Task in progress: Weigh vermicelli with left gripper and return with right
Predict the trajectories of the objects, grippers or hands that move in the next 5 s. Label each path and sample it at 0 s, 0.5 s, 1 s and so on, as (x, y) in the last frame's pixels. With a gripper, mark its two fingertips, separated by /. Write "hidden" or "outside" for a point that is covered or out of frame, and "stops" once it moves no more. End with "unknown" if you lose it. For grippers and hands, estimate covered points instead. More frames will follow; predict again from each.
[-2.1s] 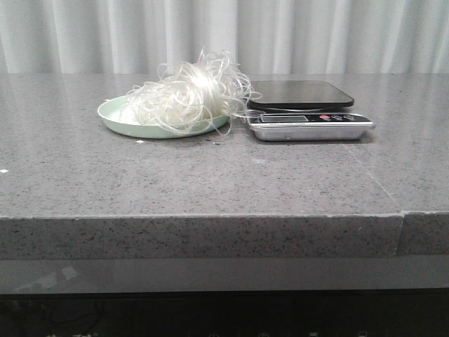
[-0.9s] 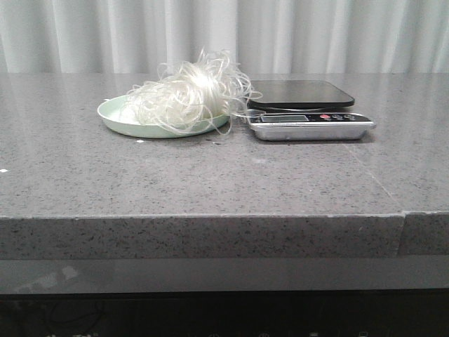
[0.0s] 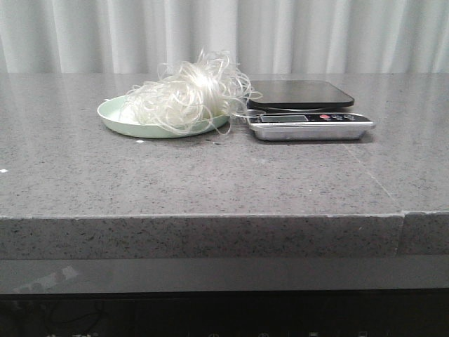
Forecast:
white vermicelli bundle: (191, 96) (191, 96) (191, 96) (191, 96) (191, 96) (191, 96) (191, 95) (214, 62) (265, 40) (298, 56) (306, 69)
left gripper: outside outside outside outside (91, 63)/(145, 74) (162, 89)/(207, 107) (174, 93)/(196, 104) (182, 62)/(203, 71) outside outside (277, 25)/(317, 27)

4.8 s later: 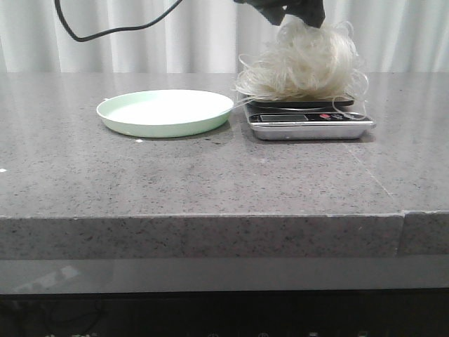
white vermicelli bundle: (305, 67) (307, 72) (307, 74) (307, 74) (307, 74) (307, 74) (307, 74) (307, 77) (306, 78) (291, 61) (229, 9)
right gripper: outside outside outside outside outside outside (387, 11)/(443, 12) (334, 41)/(386, 39) (308, 59)/(349, 55) (310, 60)/(342, 57) outside

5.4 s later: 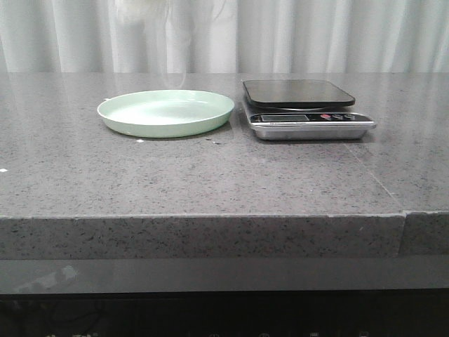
white vermicelli bundle: (163, 2) (184, 86) (186, 88) (189, 90) stops

